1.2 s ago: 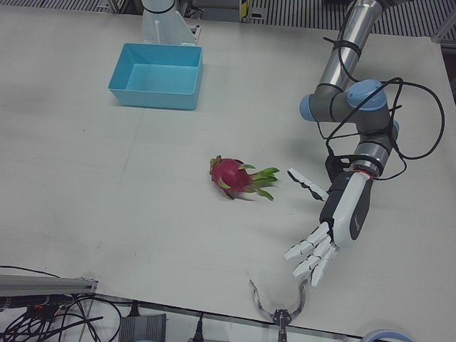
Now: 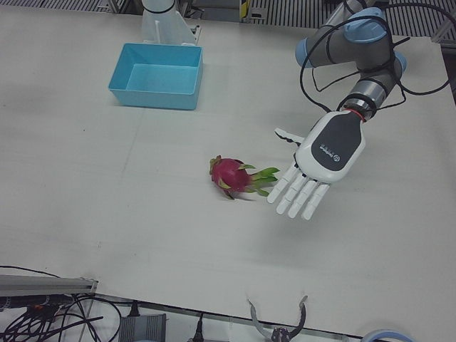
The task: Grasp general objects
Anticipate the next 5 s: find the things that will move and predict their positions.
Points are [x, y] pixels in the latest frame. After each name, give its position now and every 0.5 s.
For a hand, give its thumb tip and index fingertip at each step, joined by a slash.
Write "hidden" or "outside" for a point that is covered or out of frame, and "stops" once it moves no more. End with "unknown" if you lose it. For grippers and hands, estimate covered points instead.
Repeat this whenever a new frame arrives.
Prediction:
pink dragon fruit with green leaves: [239, 177] [239, 177] [239, 177] [239, 177] [239, 177] [239, 177] [239, 177] [239, 175] [235, 169] [224, 153] [186, 99]
white five-fingered robot hand: [276, 131]/[270, 200] [274, 139]/[259, 196] [270, 146]/[248, 192] [256, 149]/[235, 193] [246, 152]/[226, 194] [239, 156]/[218, 195] [233, 159]/[213, 195] [230, 159]/[214, 188] [226, 154]/[210, 182] [214, 140]/[196, 166] [173, 90]/[148, 107]

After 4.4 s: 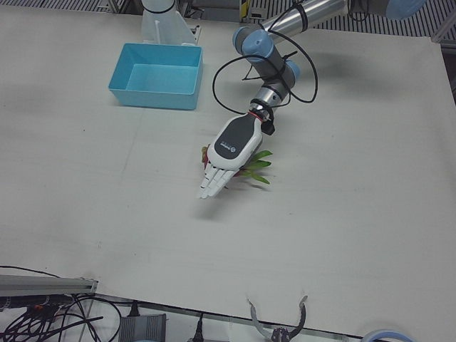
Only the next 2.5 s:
pink dragon fruit with green leaves: [232, 164] [194, 110] [168, 73] [161, 64] [158, 71] [155, 78]
white five-fingered robot hand: [222, 150]/[206, 177] [181, 100]/[157, 119] [154, 65]/[125, 78] [147, 55]/[118, 66] stops

